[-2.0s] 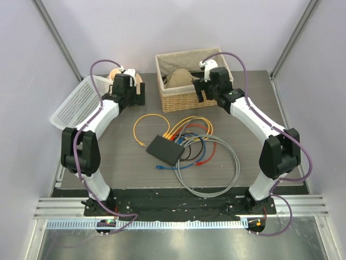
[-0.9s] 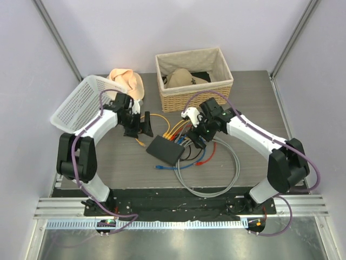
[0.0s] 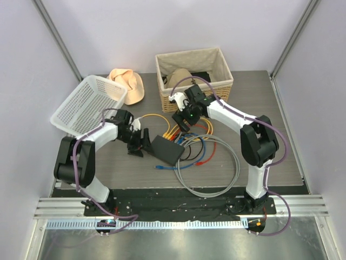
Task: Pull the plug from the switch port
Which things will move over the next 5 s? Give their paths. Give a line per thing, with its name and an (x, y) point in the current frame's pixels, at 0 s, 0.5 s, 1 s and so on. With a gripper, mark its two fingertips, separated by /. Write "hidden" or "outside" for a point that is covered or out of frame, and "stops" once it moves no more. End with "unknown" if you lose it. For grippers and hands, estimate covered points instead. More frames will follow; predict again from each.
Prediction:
black network switch: (165, 150) (170, 150) (169, 143) (169, 143) (169, 142) (168, 139) stops
short yellow ethernet cable: (151, 128) (161, 126) (165, 124) (165, 124) (165, 123) hidden (168, 122) stops
long yellow ethernet cable: (191, 129) (198, 134) (202, 136) (202, 136) (202, 136) (202, 134) stops
red ethernet cable: (198, 142) (204, 149) stops
coiled gray ethernet cable: (207, 164) (210, 171) stops
thin black cable: (190, 149) (194, 155) (191, 152) (191, 152) (190, 152) stops
robot's left gripper: (143, 156)/(154, 152) (152, 151)/(159, 148) (151, 135)/(159, 133) (147, 148)/(154, 145) (156, 138)/(156, 138) (148, 131)/(148, 131) (146, 121)/(147, 121) (157, 119)/(157, 119) (163, 127)/(163, 127) stops
robot's right gripper: (182, 130)/(190, 120) (186, 142)/(194, 132) (183, 142)/(190, 129) (190, 150)/(192, 140) (178, 158)/(178, 154) (160, 146)/(161, 142) (162, 132)/(166, 123) (178, 111)/(184, 105) (180, 124)/(185, 120) (170, 118)/(176, 113) (168, 124)/(174, 119)

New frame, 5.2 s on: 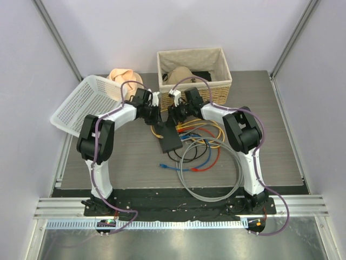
black network switch: (168, 136) (169, 140) (168, 145) (168, 148) (168, 147) (169, 144) stops
robot's left gripper: (163, 126)/(163, 126) (153, 138)/(153, 138) (152, 138)/(152, 139) (150, 141)/(150, 141) (152, 146)/(152, 146) (155, 138)/(156, 138) (163, 133)/(163, 133) stops
robot's right gripper: (166, 125)/(171, 120) (168, 129)/(172, 124) (168, 133)/(174, 126) (169, 126)/(173, 121) (169, 129)/(173, 125) (171, 129)/(176, 125) (172, 128)/(176, 124) (173, 130)/(176, 127) (172, 131)/(174, 129) stops

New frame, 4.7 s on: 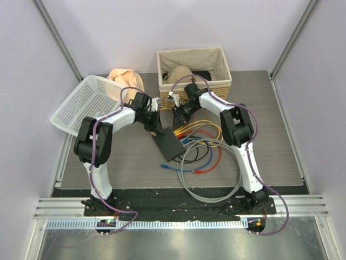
black network switch: (169, 144) (169, 144) (169, 144) (169, 144) (169, 144) (169, 144) (171, 142) (173, 141) (175, 140) stops
lined wicker basket: (194, 78) (194, 77) (194, 77) (194, 77) (194, 77) (194, 77) (194, 77) (194, 77) (194, 77) (194, 77) (205, 76)
tan cap: (183, 77) (183, 76) (183, 76) (183, 76) (183, 76) (183, 76) (183, 76) (183, 76) (183, 76) (183, 76) (194, 74)
short yellow ethernet cable: (165, 121) (165, 121) (165, 121) (165, 121) (165, 121) (165, 121) (167, 121) (170, 121) (173, 120) stops
long yellow ethernet cable: (201, 133) (201, 133) (201, 133) (201, 133) (201, 133) (201, 133) (203, 133) (205, 133) (207, 133) stops
robot's left gripper: (163, 133)/(163, 133) (163, 133)/(163, 133) (164, 133)/(164, 133) (163, 133)/(164, 133) (163, 132)/(163, 132) (163, 132)/(163, 132) (163, 132)/(163, 132) (164, 131)/(164, 131) (162, 133)/(162, 133) (140, 124)/(140, 124) (138, 133)/(138, 133)
robot's right gripper: (173, 130)/(174, 129) (173, 130)/(173, 130) (172, 131)/(173, 130) (173, 130)/(173, 130) (174, 130)/(174, 129) (175, 129)/(175, 129) (177, 128)/(177, 128) (184, 125)/(184, 125) (184, 116)/(188, 110) (152, 81)/(159, 73) (152, 89)/(152, 89)

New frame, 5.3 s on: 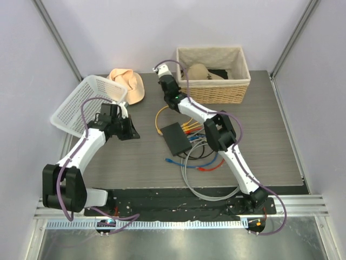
black network switch: (176, 139) (176, 139) (176, 139) (176, 139) (168, 137) (156, 135) (156, 135) (158, 134) (167, 130) stops
lined wicker basket: (212, 75) (246, 75) (250, 76) stops
tan cap: (201, 73) (232, 72) (238, 74) stops
short yellow ethernet cable: (174, 119) (174, 119) (174, 119) (174, 119) (169, 115) (162, 110) (162, 110) (166, 110) (182, 108) stops
long yellow ethernet cable: (209, 133) (209, 133) (209, 133) (209, 133) (201, 134) (191, 136) (191, 136) (193, 137) (202, 139) stops
red ethernet cable: (209, 148) (209, 148) (209, 148) (209, 148) (200, 149) (188, 150) (188, 150) (190, 150) (195, 151) stops
blue ethernet cable: (195, 153) (195, 153) (195, 153) (195, 153) (185, 153) (172, 153) (172, 153) (174, 153) (179, 153) stops
coiled gray ethernet cable: (214, 167) (214, 167) (214, 167) (214, 167) (203, 169) (188, 171) (188, 171) (188, 171) (191, 173) stops
thin black cable: (197, 148) (197, 148) (197, 148) (197, 148) (187, 149) (174, 149) (174, 149) (175, 149) (180, 149) stops
robot's left gripper: (139, 136)/(139, 136) (148, 140)/(148, 140) (155, 140)/(155, 140) (141, 134)/(141, 134) (140, 135)/(140, 135) (139, 134)/(139, 134) (137, 127)/(139, 126) (145, 128)/(145, 128) (157, 124)/(158, 124) (158, 117)/(158, 117) (166, 126)/(166, 126)
robot's right gripper: (174, 82)/(174, 82) (212, 82)/(212, 82) (193, 130)/(193, 130) (196, 146)/(196, 146) (188, 149)/(188, 149) (172, 146)/(172, 146) (166, 106)/(171, 101) (167, 115)/(171, 111) (183, 116)/(187, 113) (182, 118)/(187, 114) (190, 122)/(195, 117)

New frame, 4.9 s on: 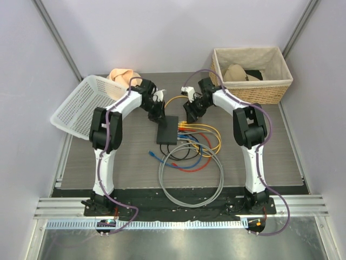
short yellow ethernet cable: (182, 108) (183, 108) (199, 108) (221, 124) (234, 133) (237, 135) stops
robot's right gripper: (188, 123)/(193, 118) (195, 121)/(198, 116) (198, 121)/(198, 121) (214, 129)/(214, 129) (245, 144)/(246, 144) (195, 110)/(199, 106) (179, 119)/(183, 117) (179, 125)/(182, 124) stops

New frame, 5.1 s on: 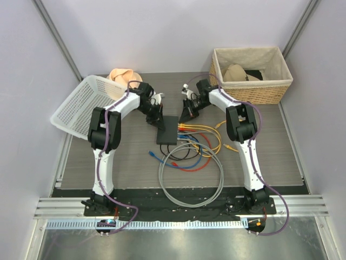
long yellow ethernet cable: (202, 139) (202, 139) (202, 139) (202, 139) (202, 139) (202, 139) (202, 141) (203, 143) (204, 144) (206, 141) (209, 137)
robot's right gripper: (180, 124)/(180, 124) (179, 123)/(181, 123) (179, 124)/(181, 125) (179, 124)/(181, 125) (179, 125)/(180, 126) (179, 125)/(180, 126) (179, 126)/(180, 126) (181, 128)/(182, 128) (184, 129)/(185, 130) (190, 121)/(191, 122) (223, 87)/(224, 86)

